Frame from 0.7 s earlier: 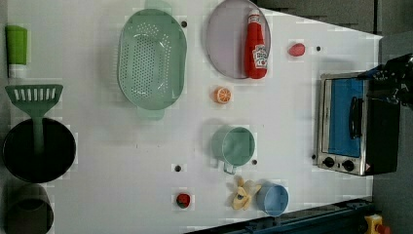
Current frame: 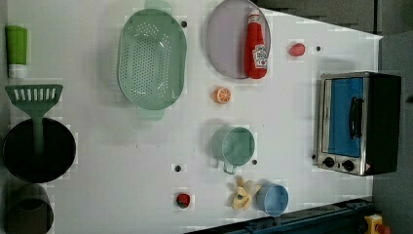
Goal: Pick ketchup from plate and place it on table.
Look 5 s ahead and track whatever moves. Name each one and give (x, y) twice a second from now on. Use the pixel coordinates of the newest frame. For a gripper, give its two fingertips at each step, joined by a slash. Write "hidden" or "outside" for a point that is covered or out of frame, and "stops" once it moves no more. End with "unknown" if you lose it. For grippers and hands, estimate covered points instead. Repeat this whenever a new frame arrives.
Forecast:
red ketchup bottle: (256, 47) (256, 47) (256, 47) (256, 47) (256, 46) (257, 45) (258, 42) (264, 41) (303, 45) (372, 45) (358, 81)
black robot gripper: outside outside (279, 79)/(300, 92) (264, 64)/(285, 73) (254, 55)/(274, 60) (245, 52)/(264, 55) (243, 50)/(261, 53) (249, 50)/(268, 52) (285, 53)/(306, 55) (350, 52)/(375, 55) (339, 86)/(362, 90)

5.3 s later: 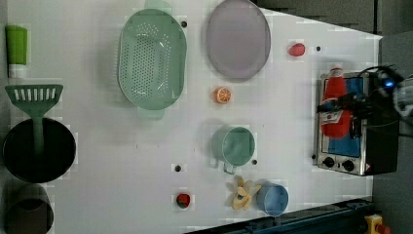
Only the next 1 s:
red ketchup bottle: (335, 105) (308, 113) (290, 115)
black robot gripper: (318, 109)/(341, 112) (293, 117)/(315, 123) (278, 118)/(300, 125)

